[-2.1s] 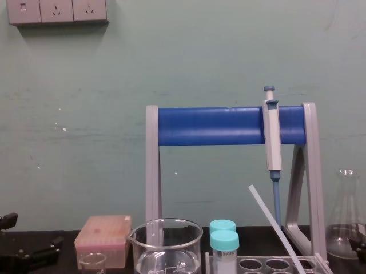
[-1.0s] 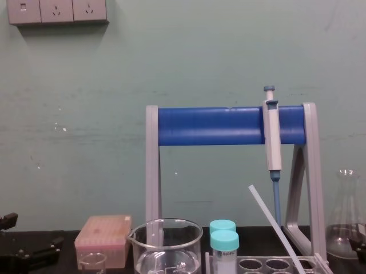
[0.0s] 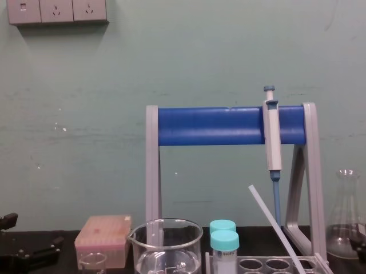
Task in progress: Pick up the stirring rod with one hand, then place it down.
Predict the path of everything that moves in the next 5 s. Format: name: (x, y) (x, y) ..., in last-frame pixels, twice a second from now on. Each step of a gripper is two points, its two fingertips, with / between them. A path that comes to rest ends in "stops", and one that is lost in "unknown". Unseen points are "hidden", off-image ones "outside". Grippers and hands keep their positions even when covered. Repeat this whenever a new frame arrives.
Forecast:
white stirring rod: (285, 243) (285, 243) (285, 243) (285, 243) (285, 243) (285, 243) (285, 243) (286, 243) (287, 229) (288, 176) (299, 139)
right black gripper: (352, 244)/(365, 221) outside (284, 175)/(319, 148) (250, 207)/(282, 180) (246, 222)/(276, 197) (248, 222)/(275, 200) (253, 217)/(270, 203) (260, 213)/(268, 206) (263, 194)/(269, 189) (270, 134)/(278, 129) (286, 95)/(295, 89)

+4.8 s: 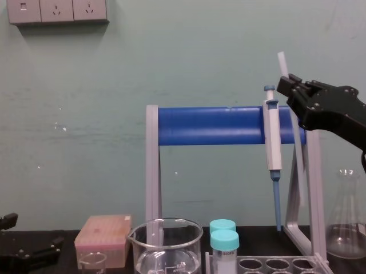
white stirring rod: (293, 130) (308, 154) (307, 152) (306, 151) (306, 151) (306, 151) (306, 151) (306, 151) (306, 151) (305, 157) (305, 177)
right black gripper: (281, 85)/(290, 79) (293, 110)/(302, 103) (292, 108)/(301, 102) (291, 107)/(300, 101) (291, 107)/(300, 101) (291, 107)/(300, 101) (291, 107)/(300, 101) (291, 107)/(300, 101) (291, 107)/(300, 101) (290, 113)/(299, 107) (288, 133)/(297, 127)

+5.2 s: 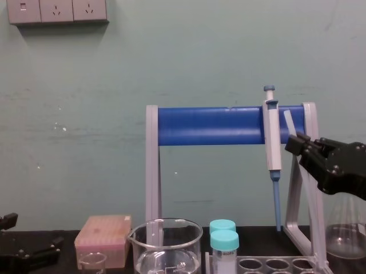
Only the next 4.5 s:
white stirring rod: (306, 188) (294, 204) (294, 221) (291, 229) (287, 236) (284, 243) stops
right black gripper: (289, 144)/(298, 138) (276, 162)/(284, 156) (275, 183)/(283, 176) (271, 188)/(282, 179) (267, 193)/(281, 181) (262, 199)/(280, 183) (277, 181)/(306, 163) (307, 147)/(345, 132) (333, 233)/(365, 211) (332, 233)/(365, 211)

